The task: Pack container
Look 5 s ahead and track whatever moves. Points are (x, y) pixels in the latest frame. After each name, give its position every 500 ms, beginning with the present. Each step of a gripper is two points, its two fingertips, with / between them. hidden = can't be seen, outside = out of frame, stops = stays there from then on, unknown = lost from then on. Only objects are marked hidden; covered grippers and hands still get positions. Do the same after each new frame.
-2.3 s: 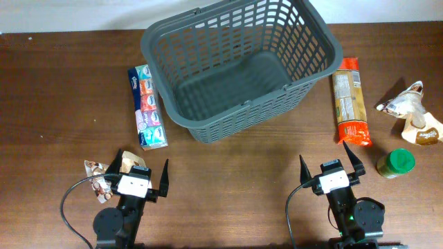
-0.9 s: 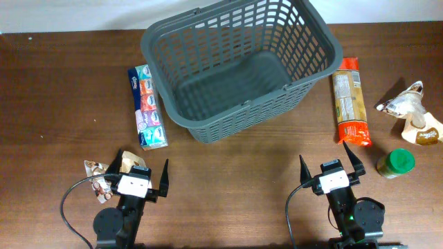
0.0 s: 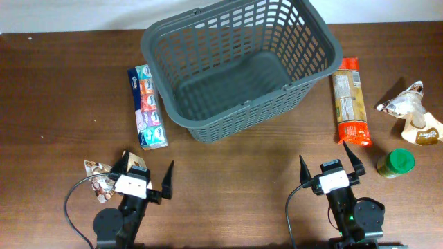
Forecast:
robot's left gripper: (136, 153)/(172, 162) (146, 153)/(181, 170) (115, 129)/(162, 152) (104, 122)/(153, 148) (116, 89)/(159, 104) (133, 94)/(172, 108) (150, 97)/(184, 114) (203, 132)/(231, 156) (213, 159)/(213, 159) (218, 163)/(218, 163) (227, 152)/(227, 152)
robot's right gripper: (304, 155)/(340, 143) (313, 146)/(354, 138) (327, 154)/(376, 138) (322, 159)/(366, 133) (307, 101)/(343, 83) (292, 76)/(324, 70) (326, 26)/(371, 20) (306, 35)/(344, 35) (325, 35)/(325, 35) (307, 45)/(307, 45) (313, 53)/(313, 53)

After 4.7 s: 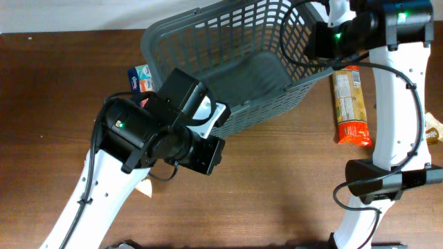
grey plastic basket: (240, 69) (240, 69) (240, 69) (240, 69) (241, 66) (242, 62) (243, 60) stops
robot's left gripper: (220, 160)/(220, 160) (230, 150)/(230, 150) (228, 142)/(228, 142) (229, 138)/(229, 138) (221, 129)/(221, 129) (206, 120)/(206, 120) (189, 113)/(189, 113) (186, 109)/(186, 109) (178, 105)/(178, 105) (169, 105)/(169, 105) (82, 108)/(131, 100)
robot's right gripper: (308, 52)/(308, 52) (315, 53)/(315, 53) (315, 59)/(315, 59) (313, 68)/(313, 68) (313, 72)/(313, 72) (310, 74)/(310, 74) (310, 74)/(310, 74) (310, 74)/(310, 74) (310, 74)/(310, 74) (316, 61)/(316, 61) (387, 68)/(420, 72)

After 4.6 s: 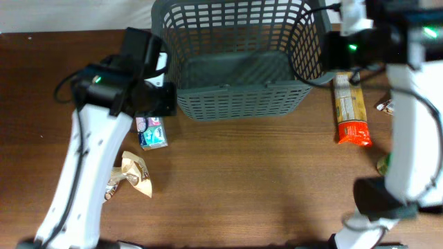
robot's left gripper: (164, 104)/(164, 104) (71, 116)/(121, 105) (66, 135)/(116, 123) (67, 146)/(117, 134) (62, 119)/(113, 106) (63, 130)/(113, 118) (62, 124)/(112, 111) stops
robot's right gripper: (324, 58)/(324, 58) (397, 75)/outside outside (422, 119)/outside (414, 132)/outside (410, 135)/(433, 166) (410, 139)/(431, 172) (401, 144)/(423, 175) (386, 156)/(406, 186) (388, 154)/(410, 183) (383, 157)/(405, 185)

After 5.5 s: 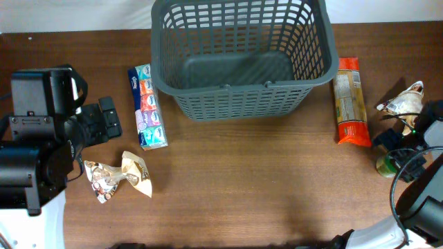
green-lidded jar: (395, 163) (394, 163) (393, 163) (398, 153) (406, 138) (414, 122) (353, 80) (275, 31) (264, 36) (270, 54) (276, 72)
robot's left gripper: (59, 125)/(110, 112) (59, 127)/(110, 114) (60, 128)/(110, 115) (60, 128)/(110, 115) (60, 130)/(111, 117) (60, 130)/(111, 117) stops
robot's right gripper: (374, 151)/(396, 177) (374, 151)/(397, 176) (373, 150)/(397, 176) (372, 151)/(395, 176) (377, 156)/(391, 172) (399, 128)/(414, 145) outside/(433, 13) (261, 13)/(285, 13) (239, 43)/(260, 42) (271, 63)/(292, 65) (268, 68)/(288, 70)

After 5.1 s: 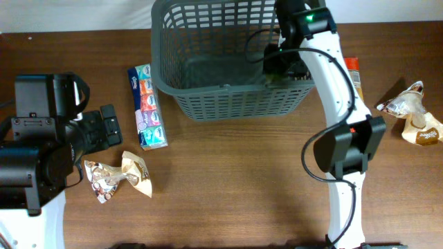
green-lidded jar: (277, 76) hidden hidden hidden hidden (276, 87) stops
robot's right gripper: (266, 71)/(286, 73) (265, 80)/(284, 81) (264, 87)/(283, 89) (264, 92)/(283, 94) (258, 92)/(288, 93) (268, 37)/(303, 40) (398, 7)/outside (400, 38)/outside (379, 67)/(422, 66) (358, 90)/(393, 90) (347, 102)/(379, 103)

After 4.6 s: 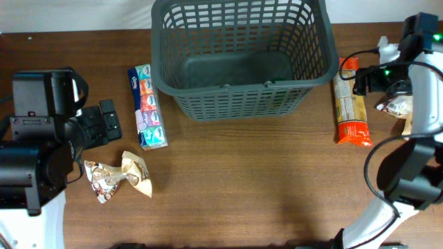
robot's left gripper: (60, 128)/(110, 115) (60, 128)/(110, 115) (60, 128)/(110, 115) (60, 131)/(111, 118) (60, 134)/(111, 121) stops
robot's right gripper: (355, 92)/(390, 92) (346, 102)/(378, 103) (341, 108)/(371, 109) (336, 107)/(366, 108) (335, 112)/(364, 113) (337, 113)/(367, 113) (337, 113)/(367, 114) (336, 115)/(366, 115) (334, 114)/(364, 115) (342, 114)/(355, 115) (348, 112)/(350, 112)

